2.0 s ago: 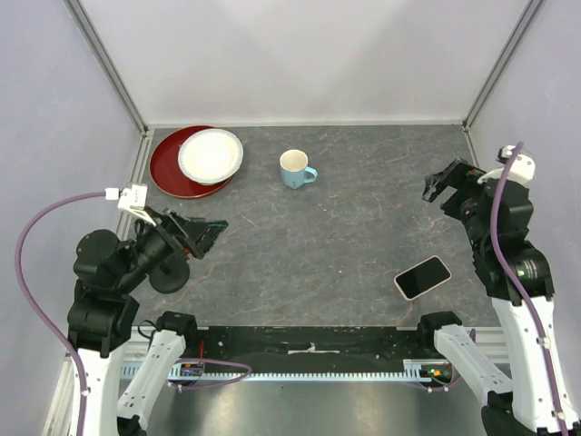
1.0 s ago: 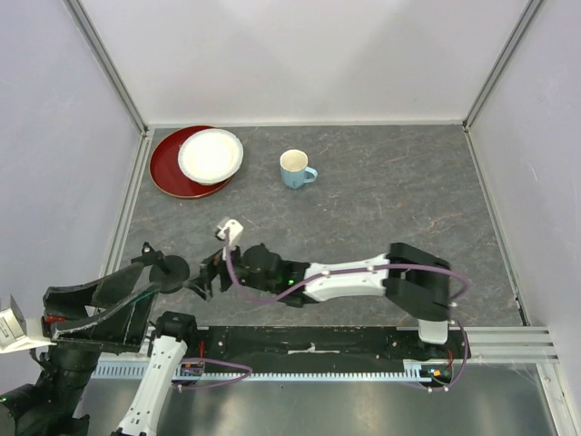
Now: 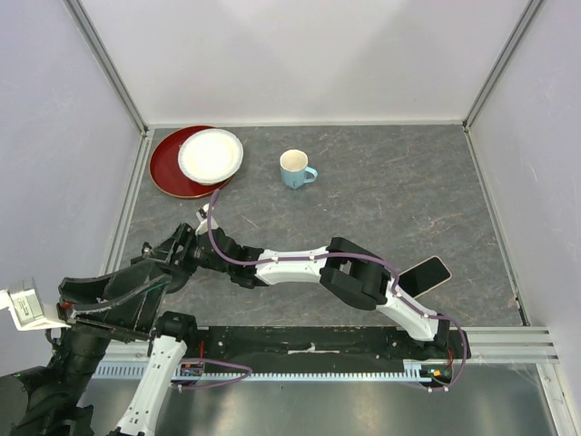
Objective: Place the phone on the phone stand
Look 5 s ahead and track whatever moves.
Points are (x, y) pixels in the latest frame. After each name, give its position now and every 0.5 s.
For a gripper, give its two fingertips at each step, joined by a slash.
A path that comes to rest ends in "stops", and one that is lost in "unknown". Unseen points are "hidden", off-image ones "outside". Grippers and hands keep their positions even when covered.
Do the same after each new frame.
black phone with pale case: (422, 277) (422, 277) (422, 277) (422, 277) (422, 277) (422, 277) (422, 277) (422, 277) (420, 276) (407, 271) (386, 259)
black phone stand: (165, 268) (183, 262) (250, 238) (297, 232) (301, 237) (307, 237) stops
robot's left gripper: (152, 257)/(167, 270) (159, 254)/(174, 265) (170, 250)/(186, 257) (191, 248)/(204, 251) (207, 249)/(217, 250) (208, 247)/(217, 247) (211, 246)/(219, 246) stops
robot's right gripper: (147, 254)/(161, 261) (149, 254)/(157, 259) (221, 230)/(228, 234) (292, 215)/(296, 221) (305, 219)/(307, 225) (327, 201)/(342, 216) (415, 223)/(443, 238) (427, 258)/(445, 284) (420, 266)/(437, 293) (410, 265)/(426, 285) (379, 251)/(400, 265)

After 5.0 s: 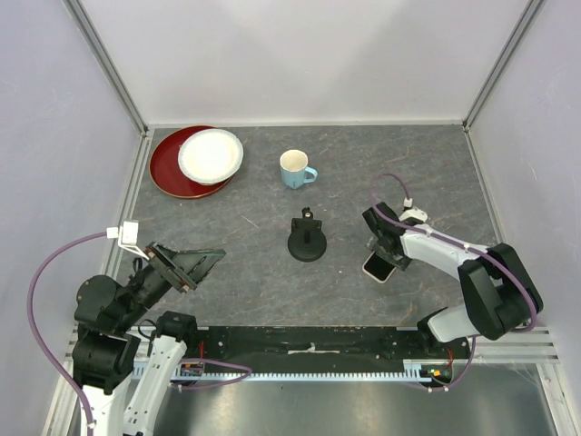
black phone with pale case: (385, 259) (376, 255) (375, 261) (371, 238) (369, 232) (370, 235) (370, 238) (332, 244) (299, 253) (307, 266) (304, 274)
robot's left gripper: (215, 248)/(223, 248) (219, 250)/(227, 248) (238, 248)/(242, 246) (257, 247)/(264, 246) (327, 261)/(342, 276) (350, 245)/(371, 263) (369, 241)/(369, 242) (322, 243)/(322, 244) (280, 255)/(281, 256) (295, 263)/(295, 264) (295, 274)/(295, 275)
robot's right gripper: (377, 250)/(398, 263) (367, 246)/(391, 258) (370, 250)/(389, 261) (365, 224)/(384, 234) (368, 218)/(374, 233) (372, 224)/(370, 242) (378, 225)/(375, 243) (343, 225)/(359, 231) (339, 242)/(352, 220) (321, 277)/(315, 248) (297, 284)/(297, 284)

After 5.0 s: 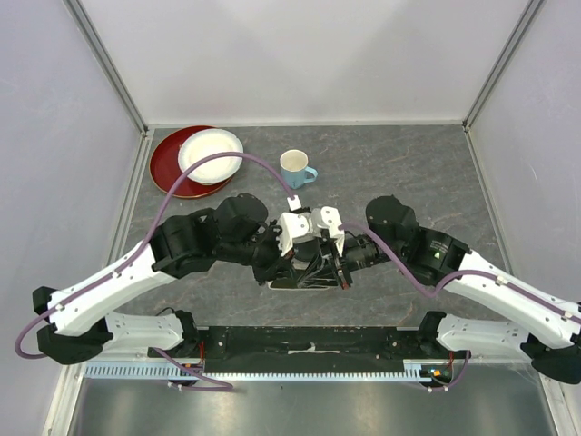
black phone with pale case: (304, 274) (318, 273) (309, 277) (309, 277) (309, 277) (313, 277) (321, 278) (318, 278) (306, 279) (301, 289) (299, 284)
robot's left gripper: (295, 272)/(295, 273) (270, 198)/(290, 215) (259, 206)/(283, 212) (257, 283)/(277, 281) (273, 288)/(287, 283) (288, 285)/(298, 281) (308, 288)/(309, 288) (310, 276)/(311, 276) (295, 274)/(297, 276) (285, 281)/(286, 284) (286, 268)/(289, 273)
robot's right gripper: (297, 282)/(297, 282) (299, 243)/(299, 243) (310, 216)/(311, 215) (330, 263)/(346, 256) (339, 257)/(356, 249) (338, 257)/(355, 249) (338, 259)/(354, 250) (332, 263)/(350, 252) (313, 273)/(324, 248) (299, 294)/(298, 288) (295, 288)/(295, 285)

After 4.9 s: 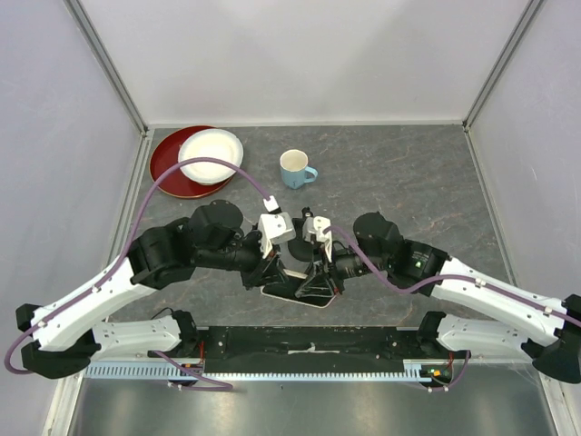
black phone with pale case: (299, 288) (303, 248) (307, 240) (307, 247) (302, 245) (287, 224) (277, 208) (282, 211) (294, 210) stops
robot's left gripper: (286, 271)/(288, 275) (266, 210)/(282, 224) (288, 215)/(299, 230) (307, 227)/(308, 236) (310, 229)/(310, 231) (295, 206)/(296, 207) (280, 188)/(282, 188) (288, 191)/(289, 192) (304, 194)/(305, 196) (305, 192)/(306, 194) (301, 196)/(302, 197)
robot's right gripper: (295, 289)/(296, 286) (298, 242)/(300, 240) (303, 242)/(304, 240) (301, 249)/(302, 247) (296, 251)/(297, 245) (313, 236)/(341, 222) (312, 230)/(332, 225) (317, 226)/(327, 223) (322, 223)/(332, 218) (326, 238)/(339, 229) (320, 229)/(329, 222)

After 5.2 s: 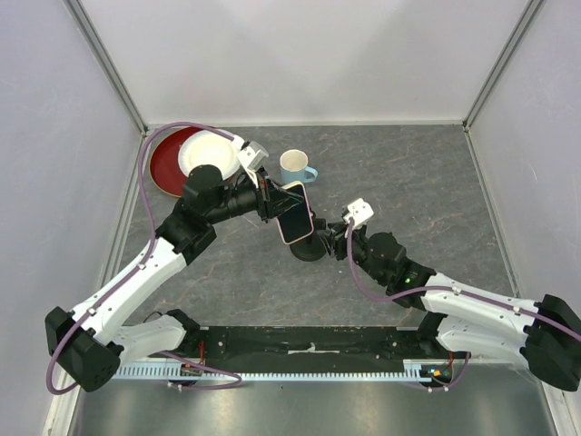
black phone with pale case: (294, 213) (293, 213) (303, 222) (310, 219) (314, 216) (313, 214) (311, 214) (309, 214) (308, 214) (295, 206) (287, 206)
black phone stand: (309, 236) (310, 236) (308, 233) (305, 232) (302, 231) (300, 231) (298, 230) (297, 229) (296, 231) (286, 228) (279, 228)
robot's left gripper: (301, 196)/(302, 197) (300, 196)/(301, 197) (314, 209)/(315, 211) (326, 211)/(325, 213) (334, 208)/(334, 210) (325, 208)/(325, 210) (322, 207)/(322, 209) (317, 206)/(317, 208) (313, 197)/(315, 198) (295, 184)/(297, 184) (289, 194)/(291, 195)
robot's right gripper: (319, 230)/(328, 223) (325, 222)/(327, 221) (324, 215)/(324, 215) (321, 211)/(321, 211) (318, 211)/(318, 211) (316, 211)/(316, 211) (315, 209)/(315, 209) (314, 207)/(314, 207) (320, 213)/(320, 213) (300, 234)/(301, 234) (315, 229)/(334, 215)

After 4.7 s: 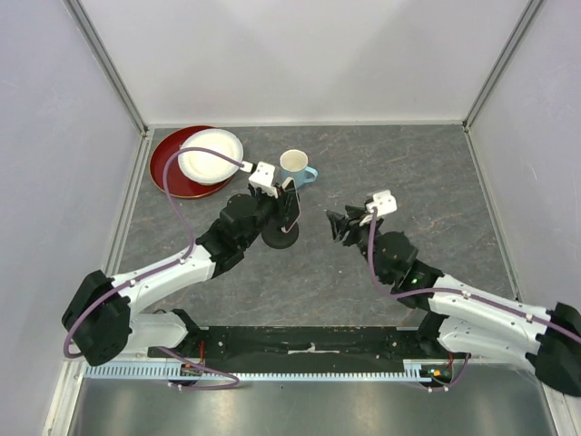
black phone with pale case: (289, 204) (285, 208) (282, 211) (279, 213) (276, 214) (274, 215) (272, 215) (269, 215) (267, 217) (268, 221) (271, 230)
black phone stand: (281, 226) (278, 229) (277, 231) (277, 231) (277, 231) (277, 231) (277, 231) (277, 231) (277, 232) (277, 238) (277, 243)
robot's left gripper: (290, 189)/(292, 189) (274, 206)/(289, 212) (244, 209)/(269, 220) (226, 216)/(251, 224) (226, 217)/(251, 223) (229, 217)/(255, 224) (239, 208)/(266, 217) (224, 208)/(250, 218) (223, 208)/(249, 218) (225, 209)/(251, 220) (253, 222)/(276, 240)
robot's right gripper: (327, 212)/(344, 206) (301, 237)/(316, 219) (295, 231)/(311, 209) (272, 208)/(286, 184) (264, 218)/(277, 195) (262, 222)/(277, 203) (274, 219)/(291, 198) (266, 214)/(274, 199) (265, 212)/(268, 206) (265, 210)/(266, 207) (273, 222)/(273, 219)

